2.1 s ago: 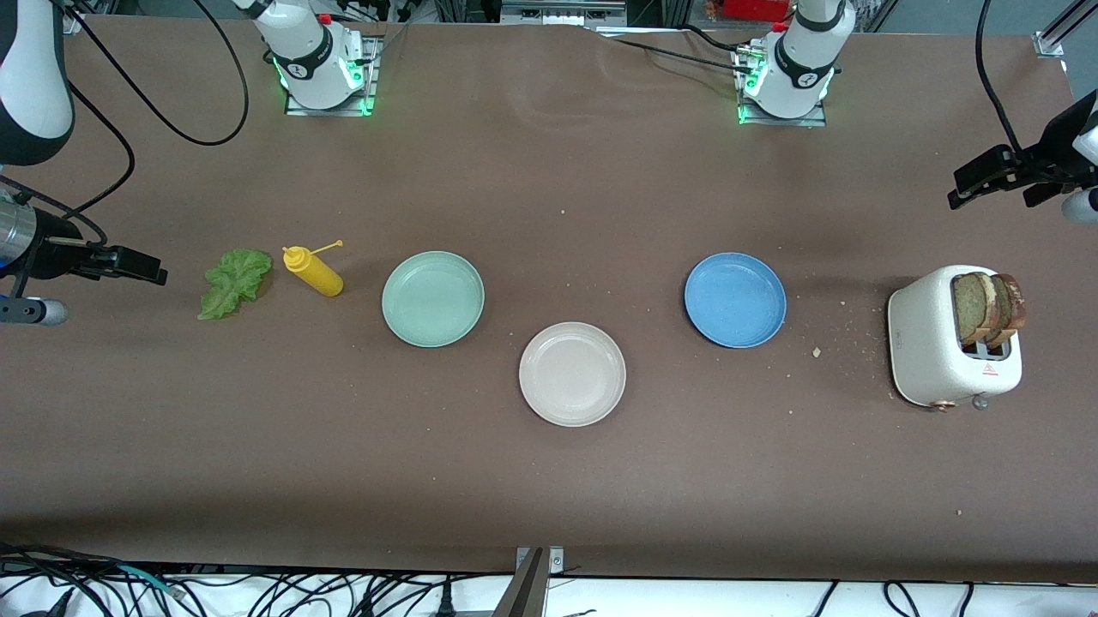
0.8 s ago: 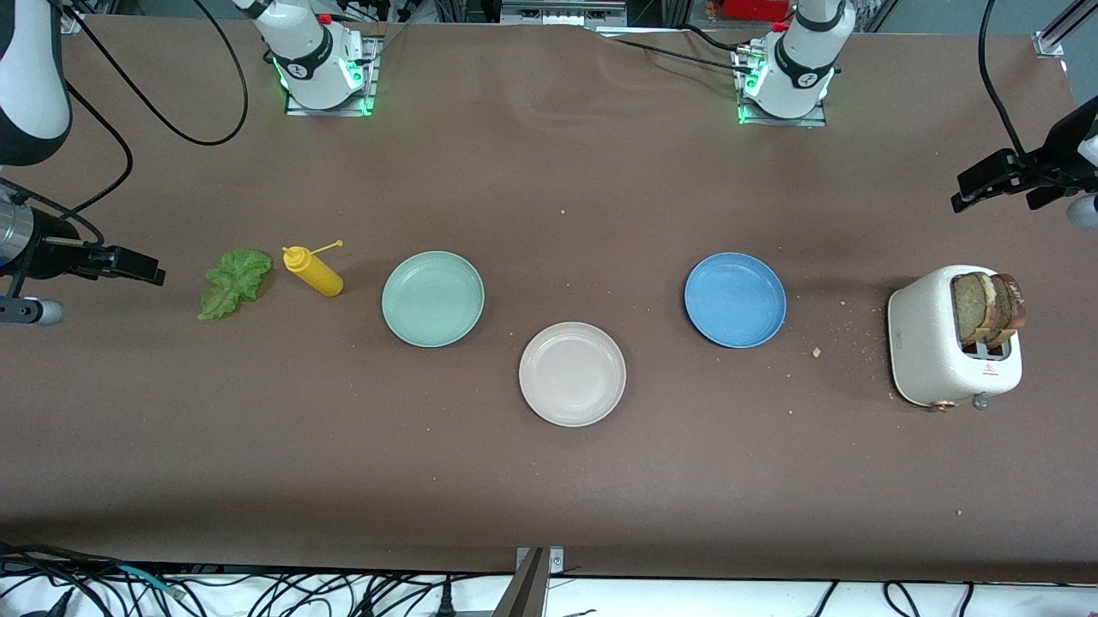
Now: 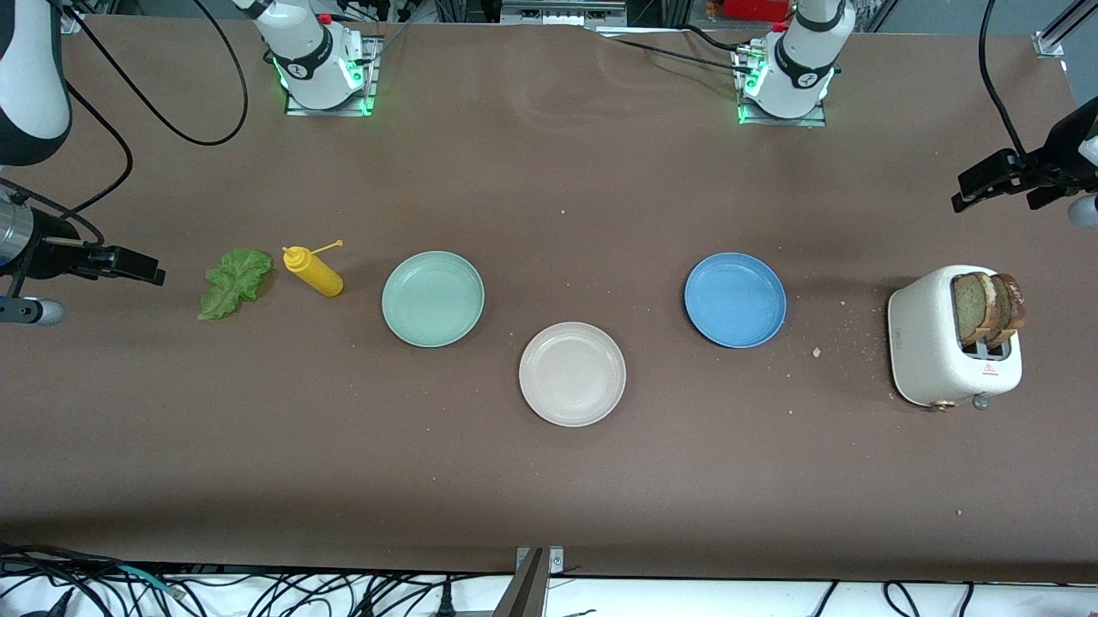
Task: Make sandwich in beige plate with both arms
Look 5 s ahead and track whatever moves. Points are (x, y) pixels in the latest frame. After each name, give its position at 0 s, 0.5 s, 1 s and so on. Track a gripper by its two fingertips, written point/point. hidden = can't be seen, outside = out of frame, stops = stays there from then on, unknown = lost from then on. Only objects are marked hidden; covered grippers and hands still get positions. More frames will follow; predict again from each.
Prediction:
robot's left gripper: (956, 205)/(1026, 202) (956, 205)/(1026, 202) (957, 205)/(1027, 202) (957, 206)/(1027, 203) (957, 206)/(1027, 203) (958, 207)/(1028, 205) (957, 208)/(1027, 206) (957, 209)/(1026, 206) (956, 209)/(1026, 206) (966, 213)/(1035, 209) (982, 251)/(1047, 248)

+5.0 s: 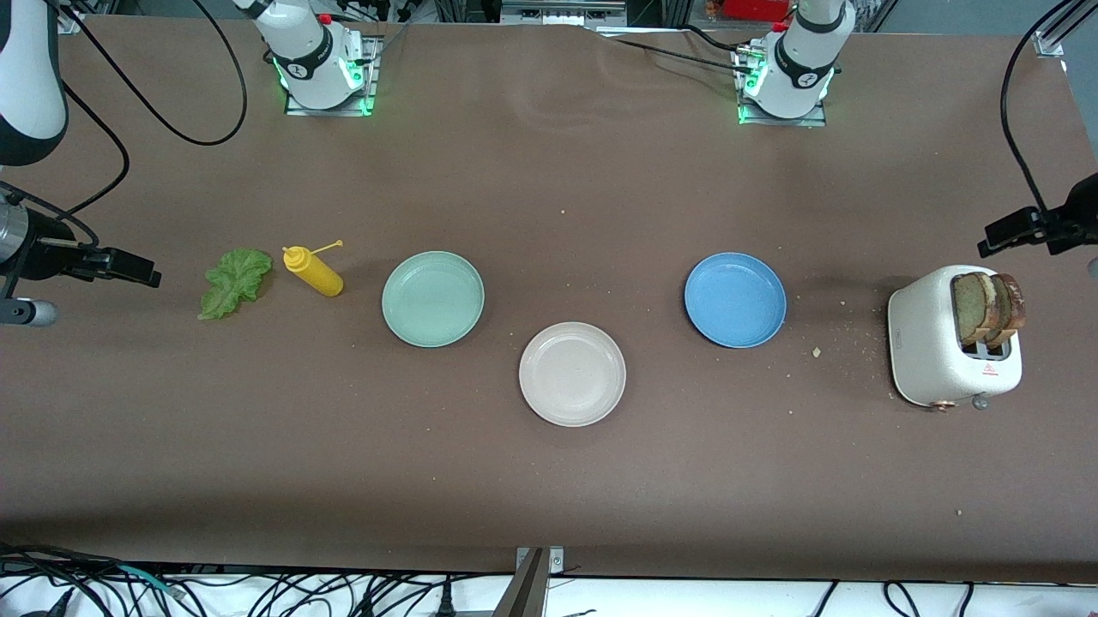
light brown bread slice: (973, 308) (973, 308) (973, 308) (973, 308) (973, 308) (981, 298) (948, 274) (837, 276) (718, 296) (645, 321) (593, 333)
robot's left gripper: (983, 250)/(1047, 247) (970, 277)/(1028, 274) (951, 288)/(1006, 286) (946, 296)/(999, 296) (956, 301)/(973, 302) (984, 284)/(990, 285) (995, 251)/(1000, 252) (844, 268)/(847, 270) (731, 291)/(732, 291) (646, 314)/(648, 314) (597, 324)/(599, 324)
robot's right gripper: (95, 275)/(155, 281) (95, 275)/(154, 281) (95, 275)/(154, 281) (95, 275)/(154, 281) (95, 275)/(154, 281) (95, 275)/(154, 281) (95, 275)/(154, 281) (95, 275)/(154, 281) (94, 275)/(154, 281) (100, 279)/(158, 285) (131, 300)/(185, 282)

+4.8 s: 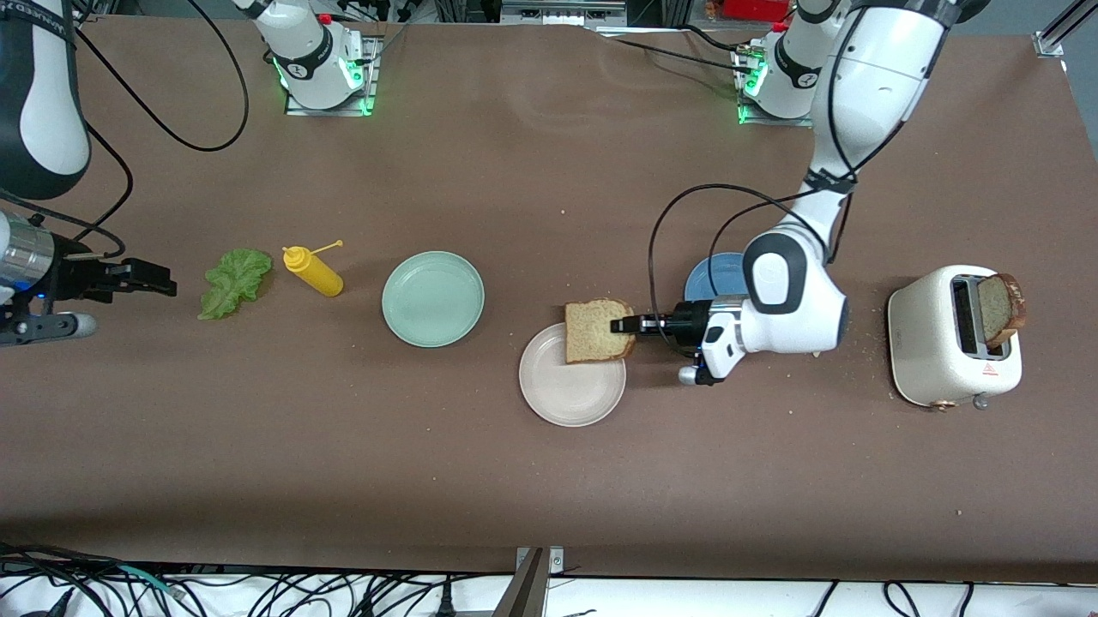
light brown bread slice: (599, 331) (580, 336) (563, 345) (578, 361) (587, 371) stops
yellow mustard bottle: (314, 271) (314, 271) (314, 271) (314, 271) (314, 271) (314, 271) (313, 275) (325, 290) (344, 310) (364, 321) (386, 324)
robot's left gripper: (611, 326)/(612, 326) (585, 328)/(587, 328) (574, 338)/(577, 338) (583, 353)/(598, 356) (617, 388)/(642, 389) (699, 413)/(728, 414) (806, 375)/(844, 378) (881, 322)/(933, 323) (889, 282)/(948, 284) (912, 249)/(976, 251) (932, 225)/(1002, 228)
robot's right gripper: (113, 296)/(171, 290) (164, 295)/(200, 262) (216, 293)/(233, 248) (258, 292)/(271, 247) (279, 289)/(292, 245) (302, 296)/(316, 254) (322, 300)/(334, 268) (327, 307)/(332, 295) (354, 333)/(359, 324) (364, 342)/(368, 333) (381, 351)/(385, 342)

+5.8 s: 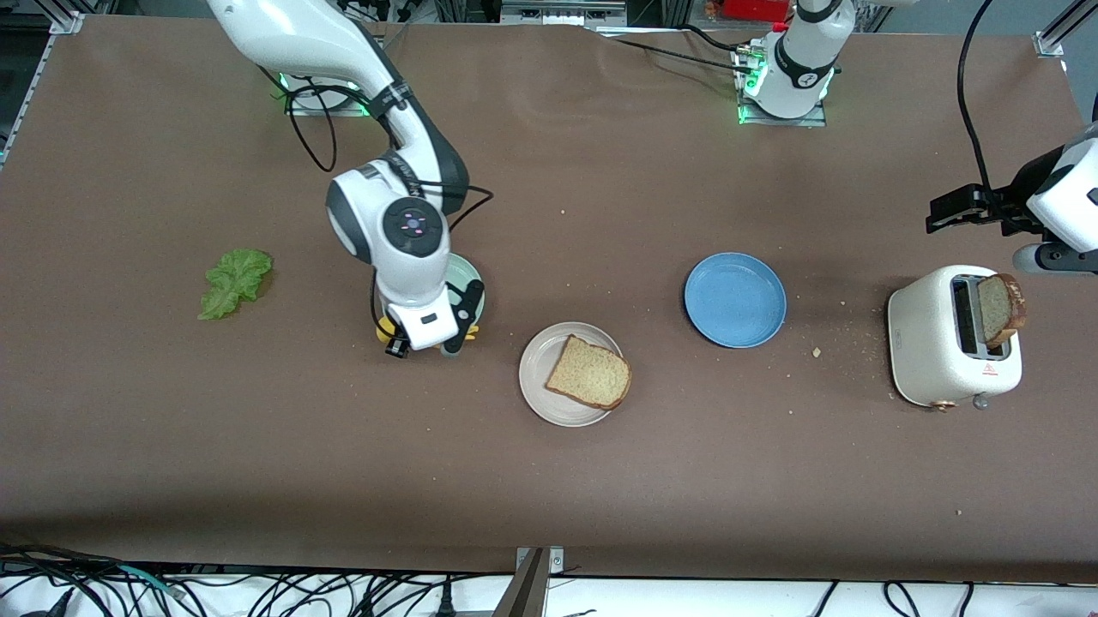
yellow mustard bottle: (420, 329) (459, 331) (477, 335) (473, 345) (443, 349) (413, 352) (377, 354) (313, 347) (274, 333) (290, 303) (299, 287)
robot's left gripper: (930, 225)/(999, 227) (930, 225)/(999, 227) (931, 227)/(1000, 228) (931, 227)/(1001, 228) (931, 227)/(1001, 228) (930, 228)/(1000, 229) (930, 229)/(999, 230) (930, 229)/(999, 230) (929, 231)/(998, 232) (930, 234)/(999, 235) (963, 242)/(1032, 238)
robot's right gripper: (406, 344)/(410, 335) (441, 337)/(446, 330) (447, 347)/(450, 341) (458, 356)/(461, 350) (459, 360)/(461, 354) (413, 373)/(419, 365) (356, 364)/(363, 354) (283, 356)/(289, 345) (285, 337)/(289, 326) (300, 315)/(304, 305) (324, 296)/(327, 287)

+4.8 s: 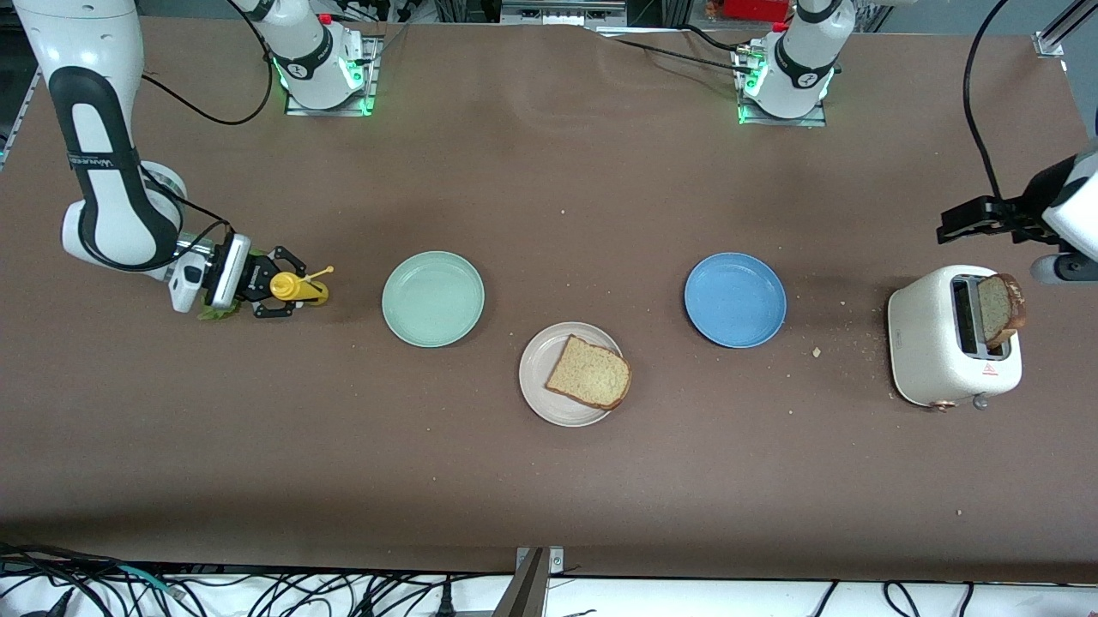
robot's left gripper: (940, 236)/(1009, 235) (974, 250)/(1040, 244) (984, 262)/(1049, 254) (983, 263)/(1048, 256) (975, 264)/(1040, 258) (973, 265)/(1039, 259) (973, 274)/(1040, 269) (978, 287)/(1046, 282) (977, 301)/(1044, 294) stops
robot's right gripper: (318, 300)/(321, 290) (326, 297)/(328, 287) (319, 302)/(326, 281) (293, 305)/(307, 264) (242, 310)/(256, 268) (160, 328)/(182, 285) (110, 315)/(147, 282) (100, 288)/(153, 278) (128, 273)/(179, 279) (175, 273)/(221, 282) (204, 268)/(246, 278)

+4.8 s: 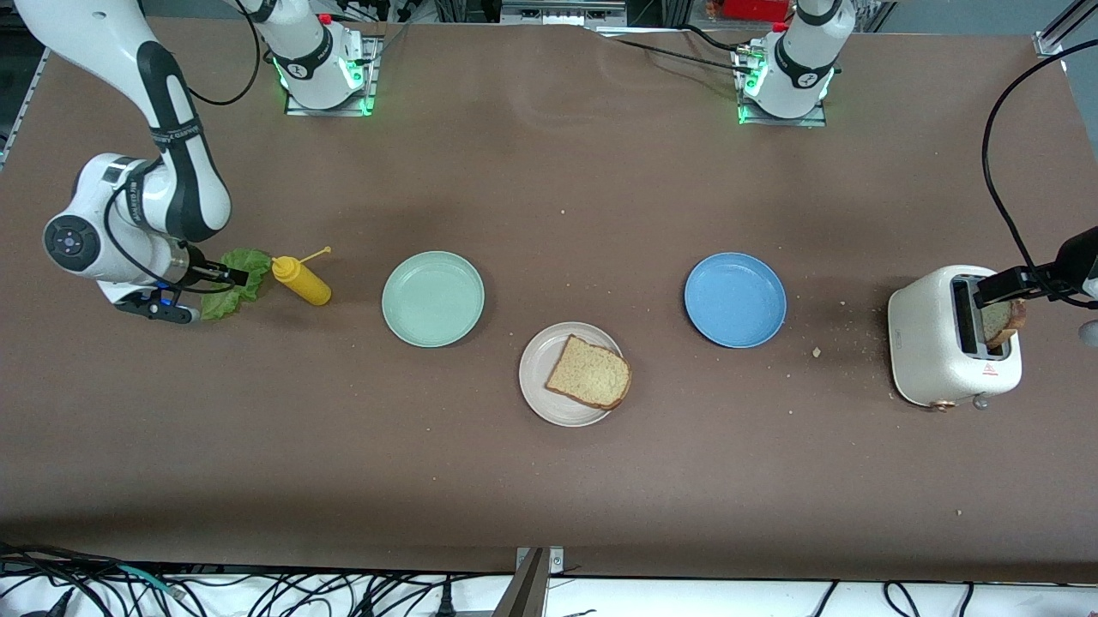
green lettuce leaf: (235, 283) (233, 281) (230, 280) (225, 283) (191, 286) (210, 292) (331, 309) (445, 333) (521, 353) (568, 358) (580, 363)
robot's left gripper: (978, 301)/(1045, 294) (977, 304)/(1043, 297) (976, 306)/(1041, 299) (976, 306)/(1042, 299) (976, 306)/(1042, 299) (977, 307)/(1043, 300) (985, 307)/(1051, 299) (1004, 309)/(1069, 298) (1015, 320)/(1077, 310) (990, 321)/(1046, 311) (988, 317)/(1018, 311)
robot's right gripper: (197, 268)/(240, 278) (212, 267)/(252, 277) (232, 272)/(242, 275) (233, 276)/(235, 277) (183, 267)/(186, 267) (210, 275)/(212, 275) (348, 294)/(350, 296) (459, 330)/(460, 332) (537, 354)/(538, 357) (568, 357)/(568, 360) (575, 371)/(575, 373)

